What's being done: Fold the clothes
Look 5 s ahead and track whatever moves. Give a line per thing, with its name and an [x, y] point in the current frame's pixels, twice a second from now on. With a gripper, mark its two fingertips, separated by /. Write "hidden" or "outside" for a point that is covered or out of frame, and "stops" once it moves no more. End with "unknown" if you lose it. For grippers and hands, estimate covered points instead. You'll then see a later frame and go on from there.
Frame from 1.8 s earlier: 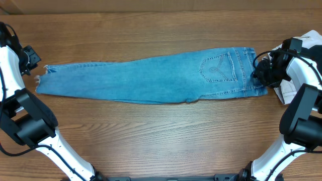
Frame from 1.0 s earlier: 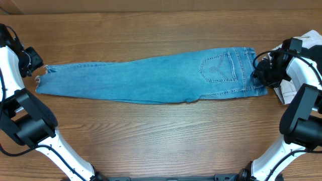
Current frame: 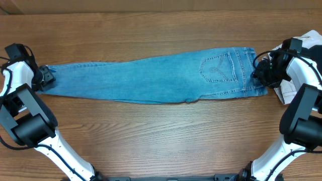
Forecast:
blue jeans: [162, 78] [163, 79] [162, 79] [162, 79] [159, 78] [160, 78] [160, 78] [160, 78] [162, 79] [132, 83] [128, 86]
robot's left gripper: [38, 87]/[50, 80] [47, 83]/[47, 83] [42, 70]/[43, 70] [42, 70]/[42, 70] [37, 69]/[37, 69] [22, 89]/[39, 72] [23, 93]/[41, 76] [40, 91]/[57, 77] [54, 88]/[54, 88] [16, 81]/[16, 81] [3, 97]/[18, 78]

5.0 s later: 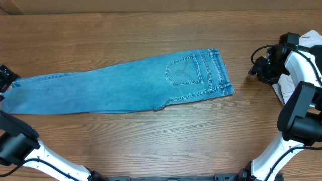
blue jeans: [128, 86] [128, 86] [128, 86] [131, 86] [136, 86] [133, 85] [130, 83] [135, 84] [130, 84] stops
robot's left gripper: [3, 97]/[18, 78] [3, 112]/[20, 92] [12, 115]/[25, 96] [29, 96]/[31, 93] [28, 100]/[29, 100] outside [68, 51]/[68, 51] [100, 75]/[100, 75] [97, 77]/[119, 73] [74, 70]/[98, 64] [65, 92]/[65, 91]

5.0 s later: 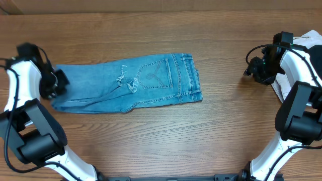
blue jeans: [128, 84] [128, 84] [128, 84] [127, 84] [125, 84] [124, 83] [126, 81] [163, 77] [161, 78] [141, 83] [141, 83]
robot's left gripper: [65, 92]/[65, 91] [72, 104]/[72, 104] [52, 79]/[53, 79] [63, 97]/[63, 97] [50, 80]/[62, 72] [53, 79]/[63, 72] [55, 82]/[63, 75] [55, 83]/[65, 76] [55, 83]/[65, 76] [58, 87]/[68, 79] [73, 80]/[77, 77]
robot's right gripper: [244, 74]/[255, 80] [244, 74]/[255, 80] [244, 74]/[255, 80] [241, 77]/[252, 83] [210, 88]/[221, 94] [183, 90]/[191, 95] [189, 82]/[192, 83] [232, 64]/[233, 64] [196, 60]/[197, 59] [141, 98]/[141, 97] [139, 96]/[139, 96]

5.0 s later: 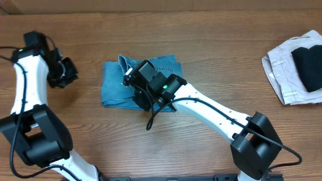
blue jeans: [141, 83] [141, 81] [140, 80] [139, 77] [135, 76] [134, 78] [133, 78] [132, 80] [134, 83] [139, 85] [139, 85]
robot's left gripper: [73, 80]/[77, 77] [92, 79]/[92, 79] [103, 86]/[103, 86] [105, 89]/[105, 89] stops
robot's right gripper: [139, 96]/[139, 96] [143, 83]/[144, 82] [147, 76]/[148, 75] [144, 64]/[144, 63] [129, 69]/[129, 68] [120, 79]/[121, 79] [113, 83]/[113, 83] [110, 85]/[110, 84] [104, 96]/[109, 88] [127, 96]/[136, 86] [140, 110]/[148, 96]

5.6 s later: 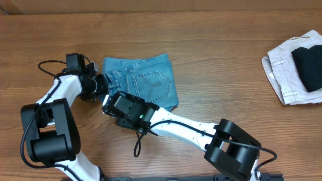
blue jeans: [140, 84] [140, 84] [140, 84] [139, 81] [134, 74] [130, 80] [129, 83] stops
robot's left gripper: [105, 89]/[106, 89] [105, 89]/[106, 89] [105, 89]/[106, 89] [106, 89]/[106, 89] [106, 89]/[106, 89] [106, 90]/[106, 90] [104, 98]/[107, 97] [82, 106]/[105, 96] [64, 106]/[86, 91] [63, 98]/[84, 82] [67, 90]/[87, 75]
robot's right gripper: [123, 117]/[129, 101] [125, 118]/[131, 102] [125, 107]/[127, 103] [127, 90]/[127, 90] [119, 58]/[120, 57] [109, 77]/[110, 77] [108, 81]/[109, 80] [108, 80]/[108, 80] [107, 82]/[107, 82] [105, 88]/[105, 88] [101, 95]/[105, 88]

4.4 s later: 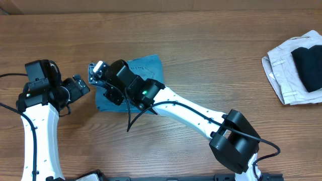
robot's left gripper: [62, 100]/[83, 85] [66, 90]/[86, 75] [77, 90]/[96, 76] [84, 86]/[99, 76] [92, 82]/[100, 77] [107, 86]/[115, 83] [108, 87]/[115, 85] [108, 87]/[115, 85] [108, 88]/[115, 85] [108, 88]/[115, 86] [100, 76]/[111, 73]
robot's right gripper: [105, 86]/[106, 85] [102, 94]/[105, 89] [100, 96]/[108, 84] [103, 97]/[112, 83] [128, 78]/[140, 68] [158, 70]/[171, 64] [155, 80]/[166, 75] [150, 85]/[158, 79] [152, 103]/[159, 98] [160, 106]/[167, 101] [163, 104]/[170, 100]

